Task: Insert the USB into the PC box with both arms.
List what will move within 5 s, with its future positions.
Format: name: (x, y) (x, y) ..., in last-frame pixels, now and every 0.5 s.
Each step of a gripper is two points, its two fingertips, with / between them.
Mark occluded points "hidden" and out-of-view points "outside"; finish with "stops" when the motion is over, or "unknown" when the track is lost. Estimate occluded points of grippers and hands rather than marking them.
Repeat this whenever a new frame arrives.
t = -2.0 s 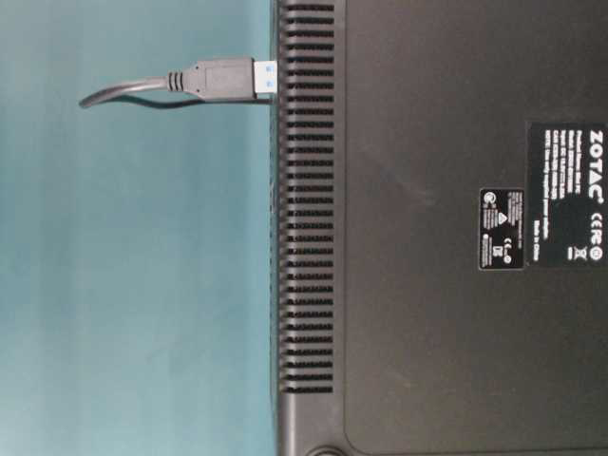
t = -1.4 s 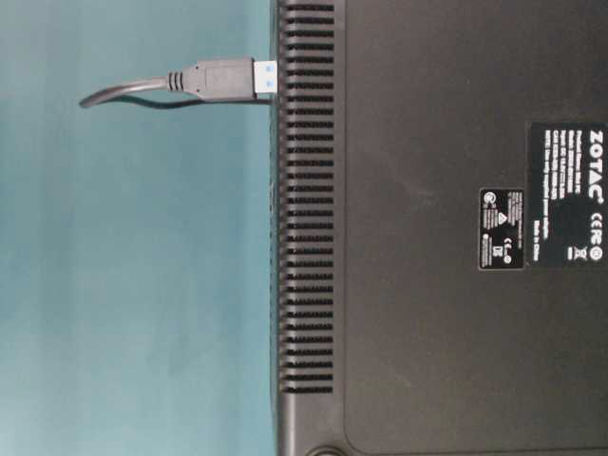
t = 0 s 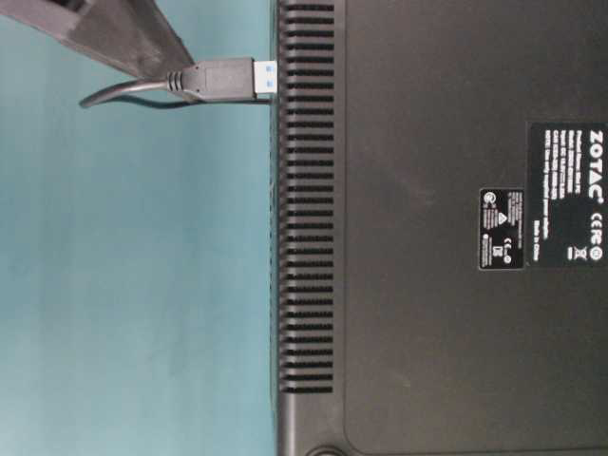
black USB cable plug: (225, 80) (225, 80) (225, 80) (225, 80) (217, 86) (182, 123) (202, 189) (215, 196) (220, 201) (223, 202) (232, 198)
black robot gripper: (195, 0)/(198, 98) (205, 32)/(210, 99) (215, 63)/(223, 99) (223, 83)/(229, 97) (210, 94)/(212, 97) (166, 131)/(170, 133) (192, 197)/(196, 197) (205, 202)/(209, 201) (211, 207)/(214, 206) (215, 209)/(218, 208) (224, 205)/(227, 204)

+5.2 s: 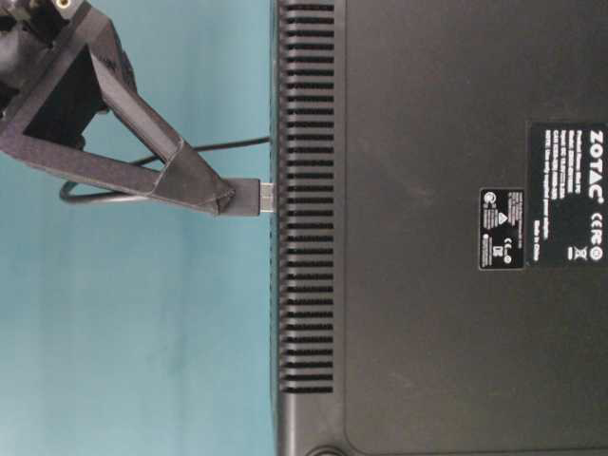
black robot gripper: (228, 203)/(231, 202) (230, 209)/(233, 208) (230, 208)/(233, 207) (233, 213)/(236, 211) (236, 208)/(238, 206) (239, 199)/(241, 199) (242, 201)/(243, 201) (244, 204)/(245, 203) (246, 205)/(247, 203) (249, 201)/(249, 200) (250, 198)/(248, 201)

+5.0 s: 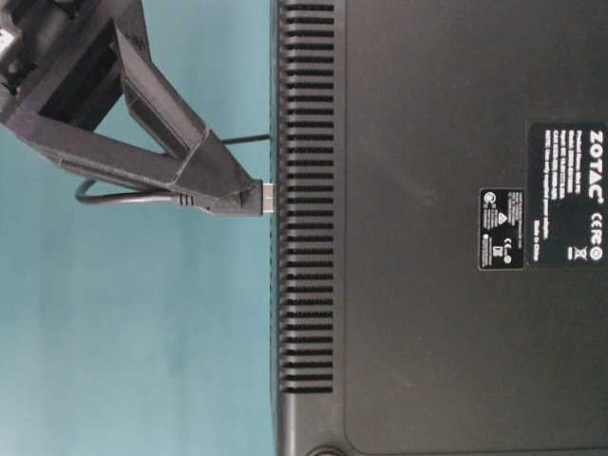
black robot gripper: (250, 198)/(248, 200) (226, 207)/(222, 206) (192, 207)/(198, 203) (189, 207)/(192, 205) (189, 209)/(191, 205) (190, 211)/(193, 207) (193, 213)/(196, 208) (197, 211)/(200, 207) (201, 208)/(204, 204) (204, 212)/(207, 208) (205, 213)/(208, 208)

